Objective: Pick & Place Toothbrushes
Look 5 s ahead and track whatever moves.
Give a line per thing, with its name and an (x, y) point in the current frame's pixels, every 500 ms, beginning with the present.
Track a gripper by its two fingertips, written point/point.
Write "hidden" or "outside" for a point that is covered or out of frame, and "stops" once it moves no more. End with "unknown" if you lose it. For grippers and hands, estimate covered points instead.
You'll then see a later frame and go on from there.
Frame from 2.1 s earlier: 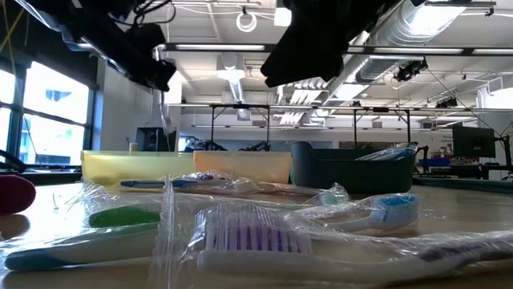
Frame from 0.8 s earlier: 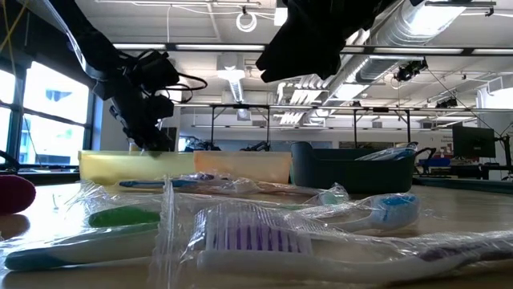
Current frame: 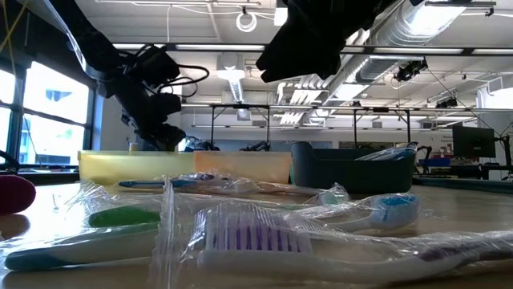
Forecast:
robot's left gripper: (164, 146)/(171, 151) (182, 145)/(189, 147) (190, 138)/(192, 138) (200, 113)/(200, 113) (196, 77)/(196, 77) (181, 41)/(181, 41) (159, 61)/(159, 61) (163, 44)/(162, 44) (161, 58)/(161, 58) (144, 35)/(144, 35) (145, 38)/(145, 38)
robot's right gripper: (259, 67)/(264, 78) (259, 67)/(264, 78) (259, 67)/(264, 78) (259, 67)/(264, 78) (259, 67)/(264, 78) (259, 67)/(264, 78) (257, 69)/(263, 79) (248, 63)/(255, 73) (247, 61)/(254, 72) (259, 76)/(267, 84) (278, 71)/(278, 71)

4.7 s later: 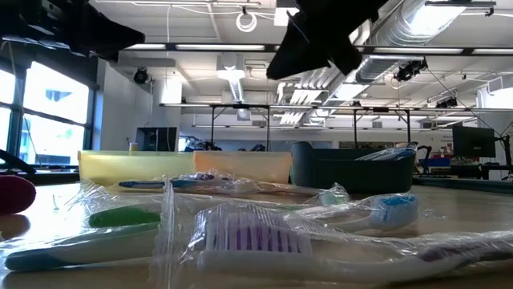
robot's left gripper: (145, 38)/(145, 38) (146, 39)/(146, 39) (147, 42)/(147, 42) (146, 47)/(146, 47) stops
robot's right gripper: (270, 75)/(274, 77) (291, 85)/(291, 85) (288, 94)/(288, 94) (290, 117)/(290, 117) (291, 121)/(294, 122) (313, 154)/(329, 153) (296, 164)/(311, 163) (301, 184)/(316, 181) (304, 194)/(318, 191) (307, 196)/(314, 194) (313, 197)/(315, 197)

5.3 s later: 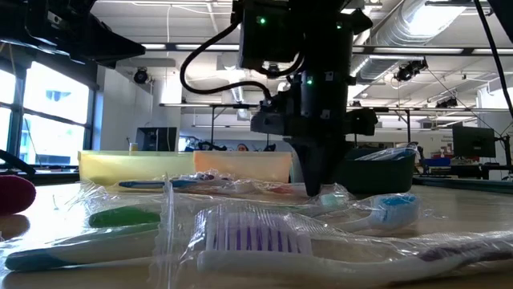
wrapped pink toothbrush: (292, 189) (289, 156) (291, 118) (299, 91) (319, 102) (327, 111) (337, 118) (343, 123) hidden hidden hidden
robot's right gripper: (317, 193)/(318, 193) (307, 160)/(309, 160) (300, 115)/(301, 115) (319, 92)/(320, 92) (343, 103)/(344, 103) (349, 111)/(349, 111) (355, 116)/(355, 116) (360, 124)/(360, 124) (368, 154)/(369, 154) (370, 172)/(372, 171) (367, 163)/(371, 161)

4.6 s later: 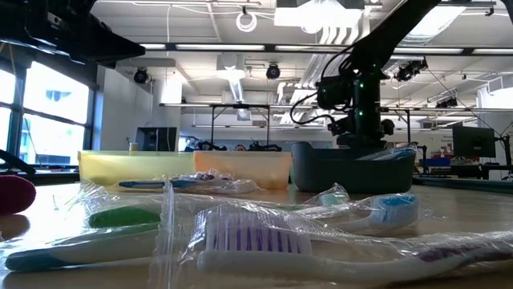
robot's right gripper: (370, 172)/(372, 171) (361, 158)/(366, 156) (350, 150)/(354, 148) (320, 121)/(326, 121) (236, 55)/(243, 64) outside/(210, 3) outside/(226, 9) outside/(244, 16) outside outside (429, 2)/(432, 38)

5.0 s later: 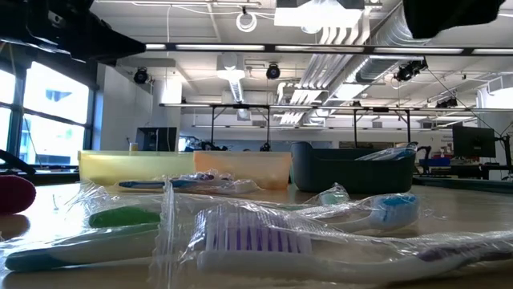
wrapped purple and white toothbrush: (345, 253) (345, 253) (345, 253) (361, 242) (378, 231) (390, 218) (372, 194) (353, 169) (317, 135) (266, 94) (214, 52)
wrapped blue and white toothbrush: (212, 233) (212, 233) (212, 233) (221, 225) (231, 217) (240, 209) (246, 207) (252, 204) stops
wrapped green and white toothbrush: (208, 210) (208, 210) (208, 210) (214, 205) (219, 200) (226, 195) (241, 195) (255, 195) (261, 195) stops
robot's left gripper: (146, 47)/(146, 47) (146, 48)/(146, 48) (146, 48)/(146, 48) (146, 48)/(146, 48) (145, 48)/(145, 48) (145, 48)/(145, 48) (146, 48)/(146, 48) (151, 51)/(151, 51) (151, 55)/(151, 55) (144, 70)/(144, 70) (142, 68)/(142, 68)
robot's right gripper: outside/(425, 35) outside outside/(508, 177) outside/(510, 209) outside outside outside (499, 197)/(495, 198) (328, 118)/(328, 118) (261, 90)/(261, 90) (224, 65)/(225, 66)

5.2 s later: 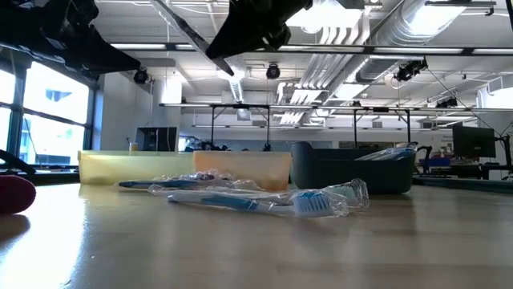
wrapped purple and white toothbrush: (190, 33) (187, 31) (186, 31) (186, 31) (185, 30) stops
robot's left gripper: (141, 65)/(141, 65) (140, 65)/(140, 65) (146, 36)/(142, 28) (153, 15)/(145, 2) (168, 8)/outside (170, 6)/outside outside outside outside outside (168, 0)/outside
robot's right gripper: (213, 56)/(214, 56) (206, 50)/(207, 50) (205, 51)/(206, 51) (204, 50)/(205, 51) (202, 50)/(203, 50) (200, 46)/(201, 47) (197, 45)/(198, 46) (197, 45)/(198, 46) (197, 45)/(197, 46) (195, 41)/(197, 44) (239, 19)/(241, 22)

